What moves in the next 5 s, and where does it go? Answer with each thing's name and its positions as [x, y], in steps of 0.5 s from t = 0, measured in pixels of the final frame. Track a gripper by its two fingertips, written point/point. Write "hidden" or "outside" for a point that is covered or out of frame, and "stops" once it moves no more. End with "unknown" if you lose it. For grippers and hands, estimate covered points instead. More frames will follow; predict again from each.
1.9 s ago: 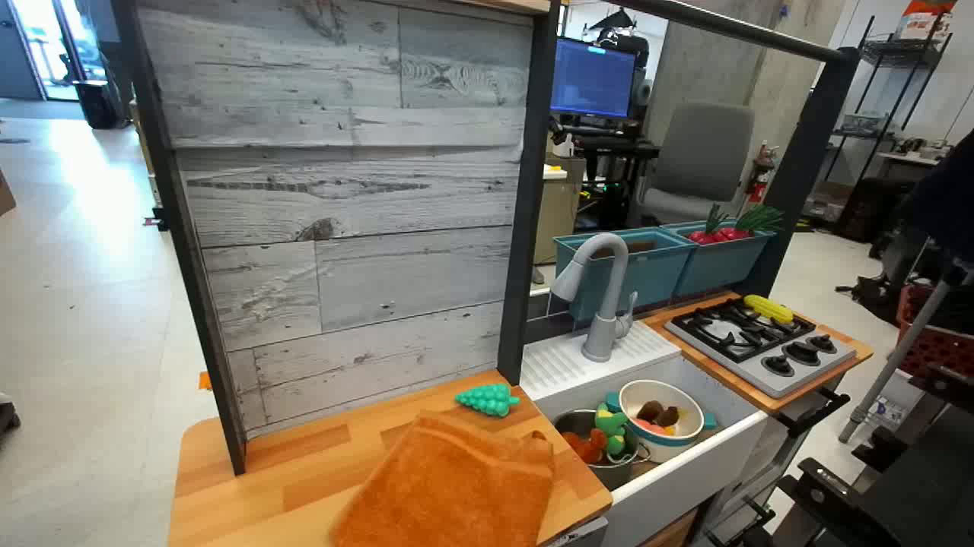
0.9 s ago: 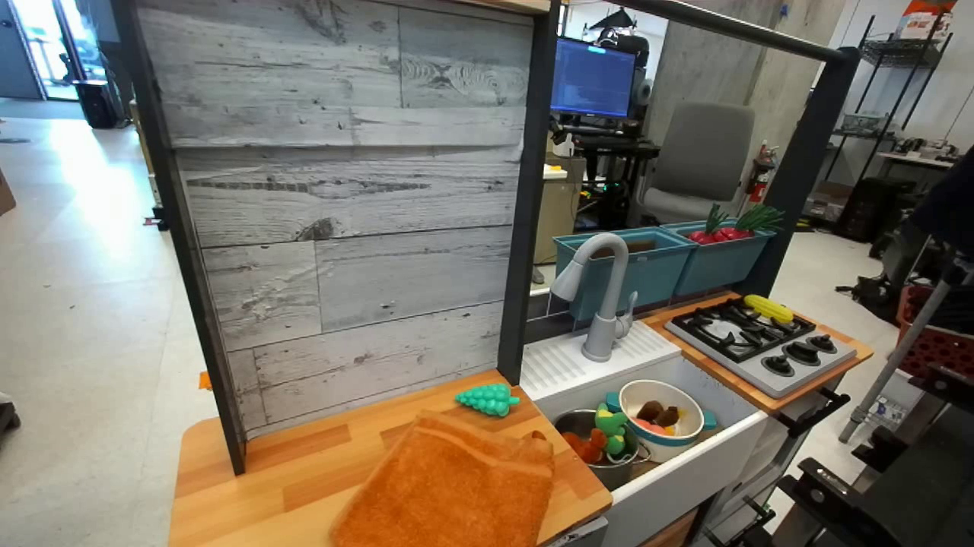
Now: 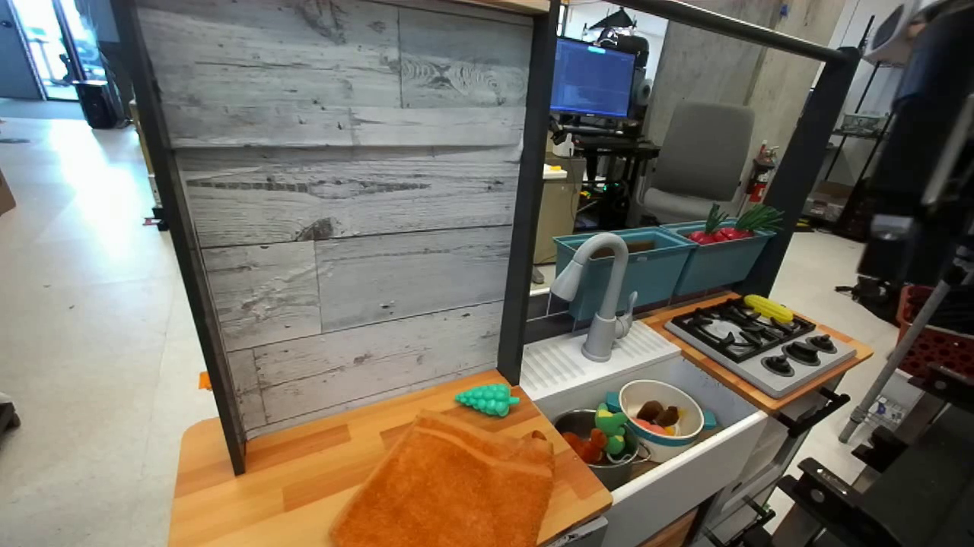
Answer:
gripper: [920, 282]/[887, 278] [814, 313]/[764, 310] [814, 310]/[764, 307] [761, 298]/[708, 291] [635, 312]/[577, 316] [633, 321]/[575, 325] [674, 392]/[618, 394] [675, 391]/[620, 389] [719, 406]/[663, 407] [678, 398]/[625, 400] [669, 409]/[628, 411]

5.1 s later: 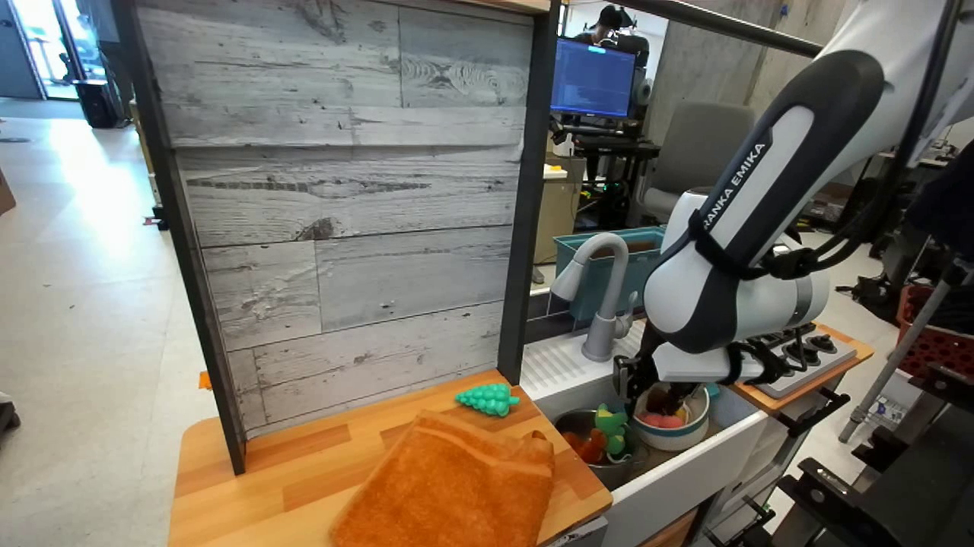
brown plush toy: [664, 406] [656, 407] [655, 407] [656, 406] [656, 406] [656, 407] [677, 384] [709, 350] [740, 316] [764, 284] [786, 254]
gripper: [667, 411]/[630, 413] [669, 409]/[628, 410] [679, 388]/[625, 385] [693, 403]/[651, 399] [686, 403]/[658, 401] [681, 411]/[640, 409] [659, 414]/[647, 414] [656, 399]/[645, 399] [719, 333]/[708, 331] [810, 273]/[799, 269] [802, 256]/[791, 250]

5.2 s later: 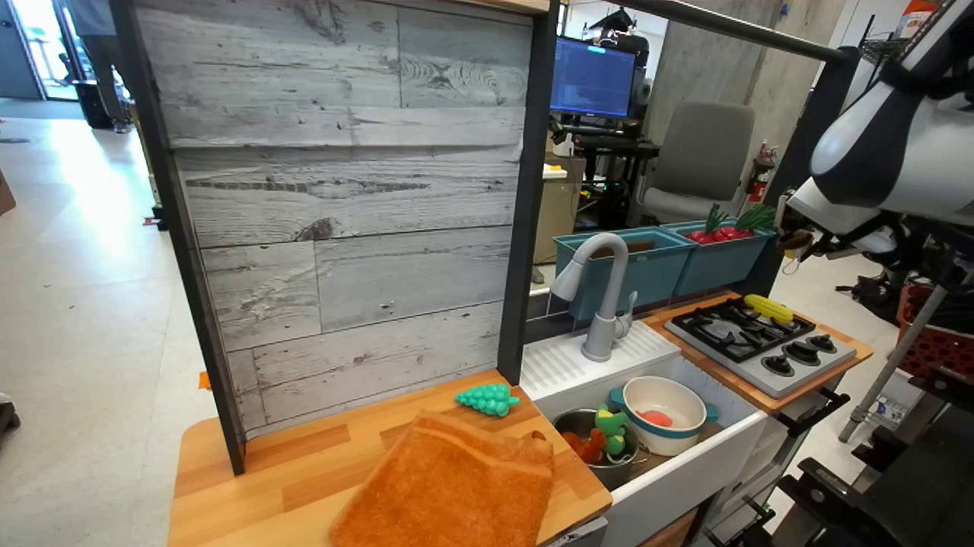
brown plush toy: [794, 242] [744, 307] [741, 310] [741, 310] [741, 310] [741, 310] [741, 310] [741, 310] [741, 310] [741, 310] hidden
gripper: [800, 258]/[778, 245] [797, 271]/[763, 250] [766, 278]/[713, 254] [739, 243]/[684, 216] [775, 289]/[722, 267] [814, 332]/[763, 314] [745, 327]/[703, 315] [677, 357]/[640, 359] [677, 371]/[643, 375] [684, 398]/[635, 404] [673, 404]/[645, 406]

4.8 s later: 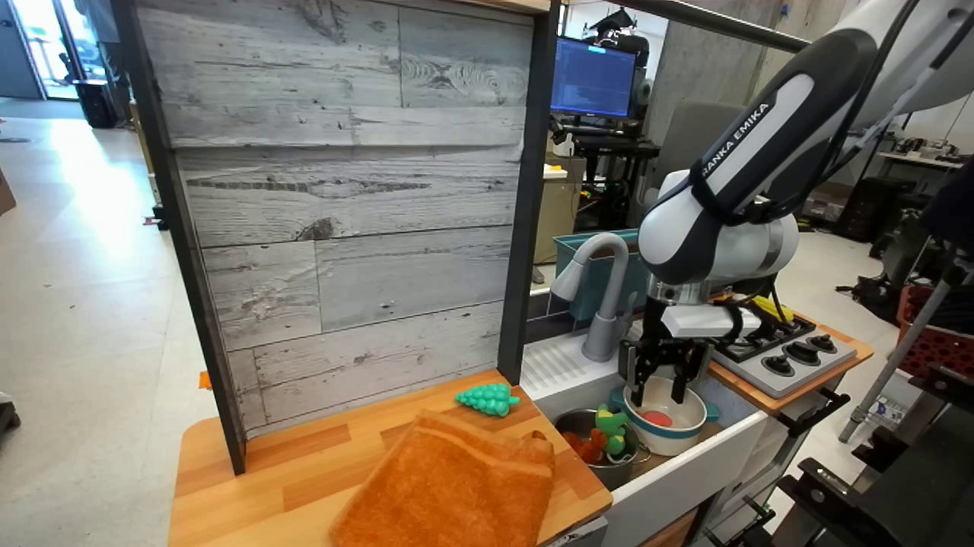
pink toy food slice: [654, 419] [658, 423] [661, 425] [665, 413] [667, 377] [689, 355] [711, 334] [726, 319] stops
gripper: [677, 401]/[639, 405] [675, 409]/[649, 411] [686, 432]/[644, 436] [666, 430]/[653, 431] [670, 376]/[663, 376] [732, 310]/[726, 308] [750, 303]/[726, 291] [766, 317]/[717, 295] [785, 326]/[732, 303] [745, 335]/[693, 317] [679, 352]/[622, 349]

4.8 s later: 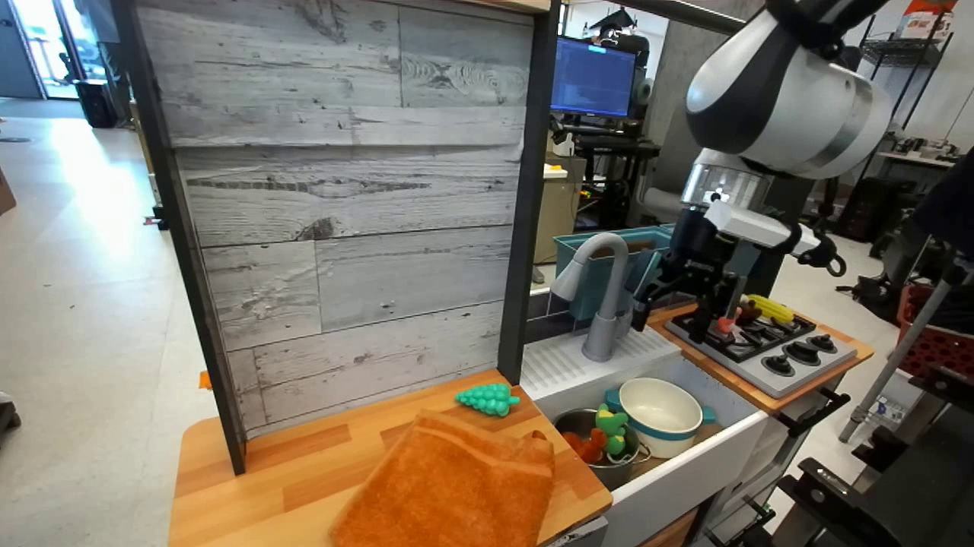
gripper: [694, 342]/[640, 332] [671, 361]/[615, 368] [646, 421]/[613, 428] [642, 395]/[596, 390] [639, 386]/[598, 378] [643, 386]/[600, 378] [651, 408]/[609, 405] [640, 419]/[600, 427] [610, 418]/[591, 425] [613, 436]/[588, 447] [604, 441]/[599, 444]

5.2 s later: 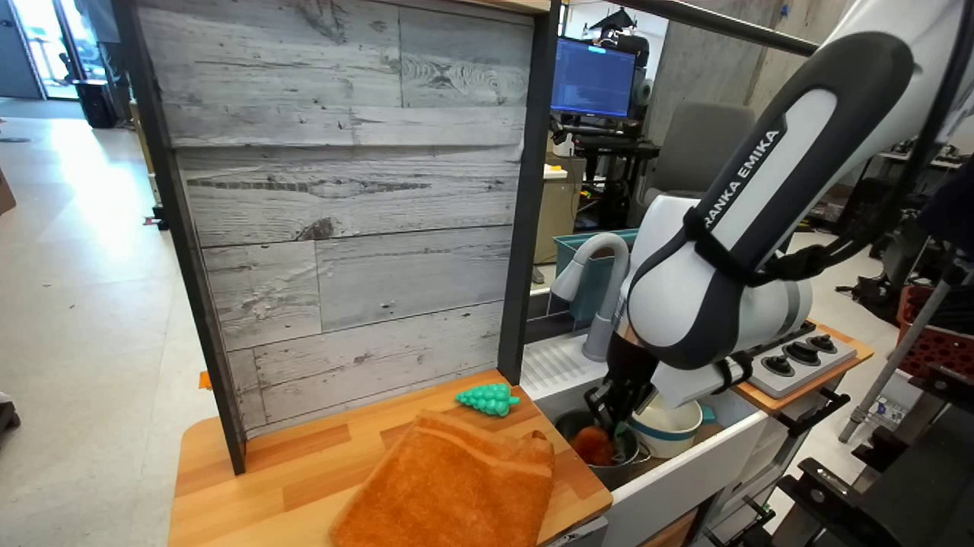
green plush toy: [616, 438] [670, 382] [723, 327] [772, 276] [761, 283] [758, 293] [765, 307] stops
orange-brown toy drumstick: [594, 445] [648, 389] [701, 332] [751, 280] [735, 290] [724, 297] [720, 301] [724, 305] stops
gripper: [611, 435]/[606, 438] [678, 375]/[673, 377] [766, 317]/[760, 316] [774, 282]/[768, 280] [756, 287]/[745, 282] [769, 296]/[733, 281] [786, 306]/[739, 288] [814, 341]/[762, 331] [816, 345]/[766, 339] [801, 344]/[758, 335] [819, 314]/[777, 315]

